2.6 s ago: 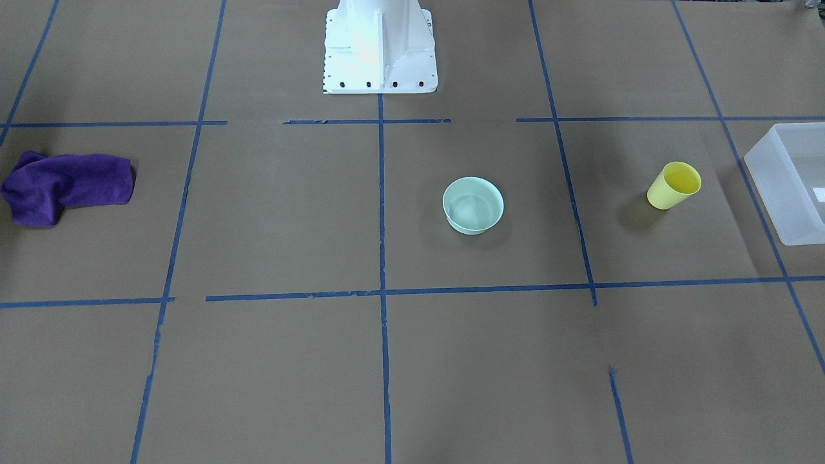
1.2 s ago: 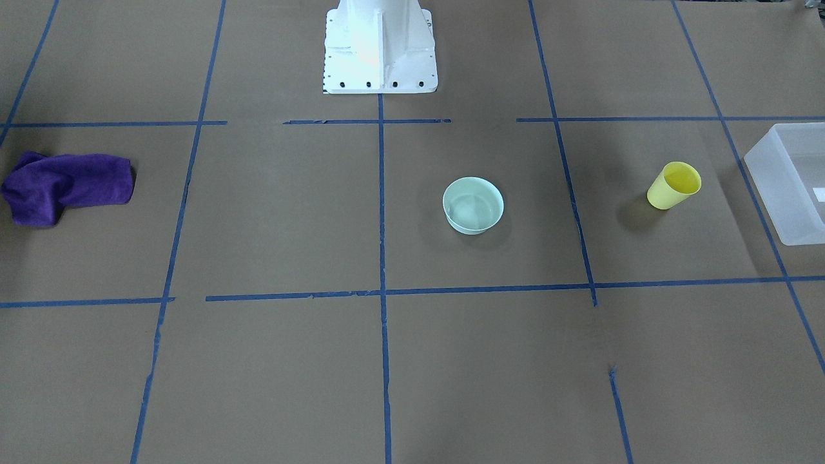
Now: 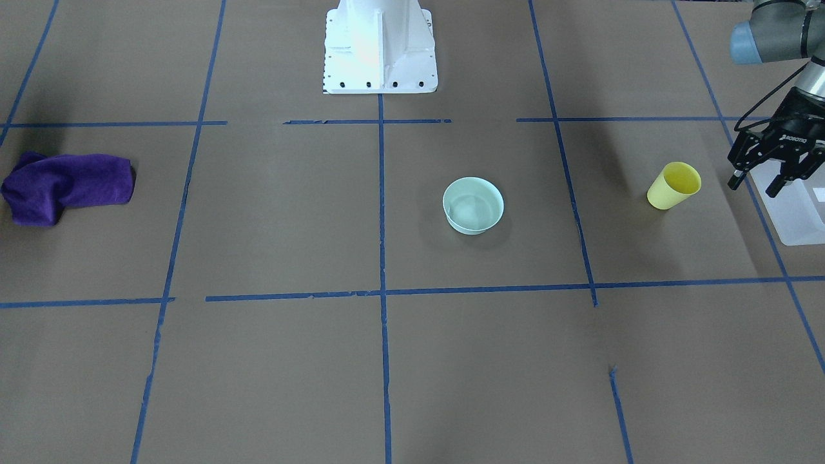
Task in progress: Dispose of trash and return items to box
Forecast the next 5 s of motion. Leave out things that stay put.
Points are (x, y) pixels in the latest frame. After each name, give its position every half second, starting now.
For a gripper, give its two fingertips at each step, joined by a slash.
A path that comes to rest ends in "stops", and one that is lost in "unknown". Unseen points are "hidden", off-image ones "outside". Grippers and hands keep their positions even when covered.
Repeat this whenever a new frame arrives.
yellow cup: (673, 186) (673, 186) (677, 185) (719, 178) (776, 176) hidden hidden hidden hidden hidden hidden
robot's left gripper: (772, 195)/(730, 187) (725, 192)/(697, 186) (699, 190)/(676, 184) (691, 184)/(689, 183) (802, 178)/(801, 177) outside outside outside outside outside outside
robot's right gripper: outside outside outside outside outside outside outside outside (49, 211)/outside (63, 186)/(17, 191) (58, 168)/(11, 175)

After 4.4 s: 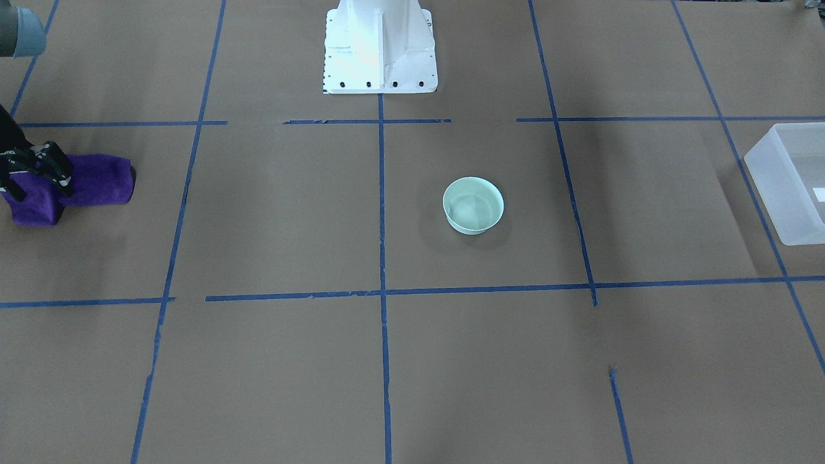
robot's left gripper: outside outside outside outside outside outside outside outside (787, 201)/(729, 185) (589, 199)/(546, 194) (523, 192)/(491, 192)
robot's right gripper: (72, 196)/(25, 201) (55, 168)/(7, 175) (60, 175)/(24, 182) (55, 163)/(51, 165) (8, 132)/(3, 133) outside outside outside outside outside outside

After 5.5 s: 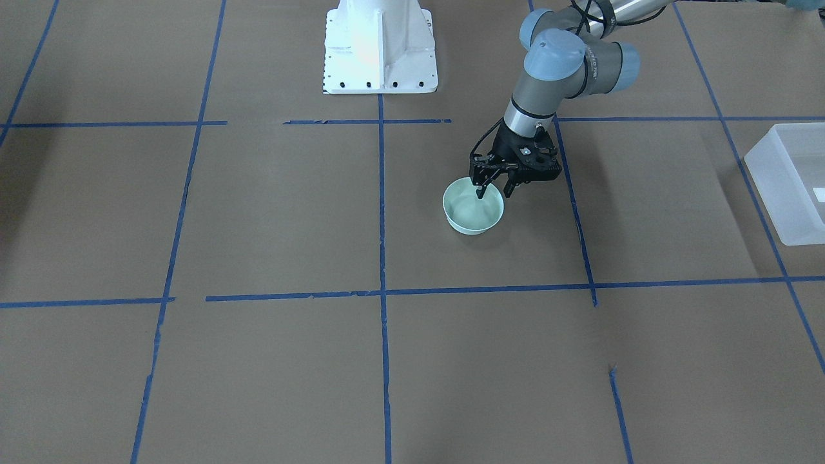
pale green bowl: (473, 205) (472, 198) (557, 197) (693, 199) (804, 201) hidden hidden hidden (824, 201) stops
robot's left gripper: (507, 194)/(479, 195) (492, 194)/(491, 194) (553, 201)/(552, 201) (712, 212)/(711, 212) outside outside outside outside outside outside outside

